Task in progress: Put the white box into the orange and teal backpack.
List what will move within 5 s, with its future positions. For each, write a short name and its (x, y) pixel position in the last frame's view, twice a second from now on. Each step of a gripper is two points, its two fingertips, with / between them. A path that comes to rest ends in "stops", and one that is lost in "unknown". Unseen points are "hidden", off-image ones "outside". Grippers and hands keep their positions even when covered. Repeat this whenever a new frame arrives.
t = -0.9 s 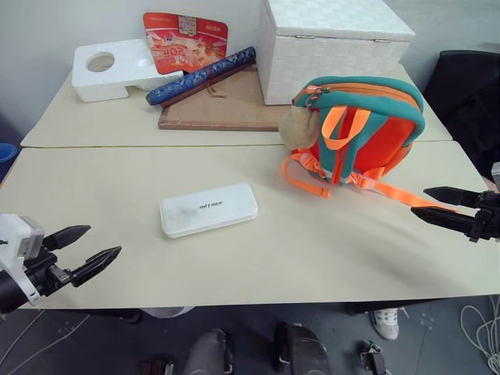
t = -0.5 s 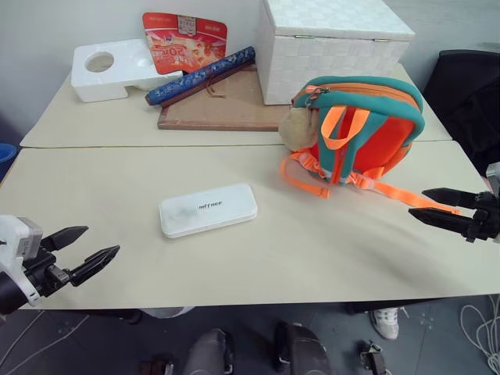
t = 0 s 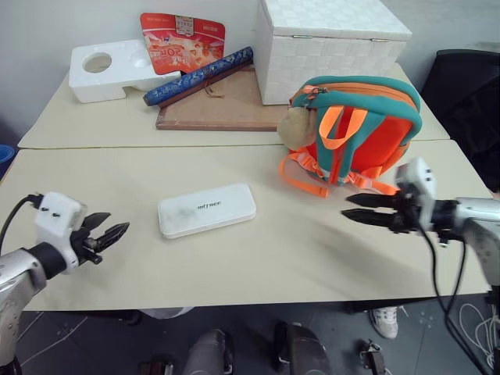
white rectangular box: (208, 210) (208, 210) (215, 211) (220, 211) (221, 210) (223, 209) (224, 202) (209, 156) (193, 139) (174, 119) (196, 104)
orange and teal backpack: (355, 128) (355, 128) (355, 128) (355, 128) (355, 128) (355, 128) (355, 128) (355, 128) (349, 124) (352, 127) (346, 164)
beige plush keychain: (298, 128) (298, 128) (298, 128) (298, 128) (298, 128) (298, 128) (298, 128) (298, 128) (291, 124) (292, 126) (297, 174)
left gripper: (111, 213)/(130, 223) (148, 218)/(150, 216) (155, 218)/(162, 219) (163, 222)/(168, 220) (187, 218)/(191, 214) (211, 214)/(215, 209) (206, 209)/(208, 205) (188, 171)/(190, 166) (176, 157)/(177, 151) (160, 141)/(160, 134) (175, 129)/(176, 124)
right gripper: (345, 198)/(341, 212) (277, 192)/(273, 194) (275, 199)/(272, 199) (274, 204)/(272, 204) (273, 205)/(271, 204) (272, 206)/(270, 205) (285, 201)/(282, 203) (348, 159)/(330, 164) (330, 145)/(310, 148) (324, 152)/(309, 159) (351, 193)/(342, 206)

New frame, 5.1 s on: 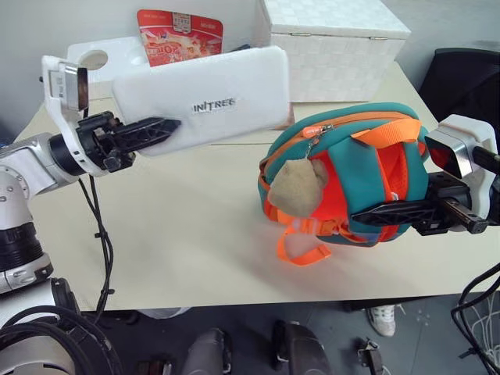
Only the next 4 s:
white rectangular box: (203, 101) (232, 122) hidden hidden hidden hidden hidden hidden hidden
orange and teal backpack: (345, 173) (348, 168) (349, 169) (350, 169) (350, 170) (347, 170) (344, 172) (340, 165) (339, 165)
beige plush keychain: (298, 186) (300, 176) (294, 174) (289, 172) (283, 170) (290, 164) (240, 136) (248, 216) (233, 213)
left gripper: (179, 127)/(181, 123) (205, 137)/(210, 139) (216, 134)/(219, 150) (226, 131)/(228, 161) (247, 125)/(248, 170) (279, 154)/(287, 179) (228, 138)/(233, 151) (245, 213)/(245, 223) (192, 189)/(199, 220)
right gripper: (358, 203)/(350, 217) (359, 199)/(351, 213) (349, 199)/(340, 212) (339, 199)/(330, 211) (331, 198)/(322, 210) (327, 200)/(318, 211) (342, 197)/(334, 209) (352, 188)/(345, 198) (415, 183)/(412, 207)

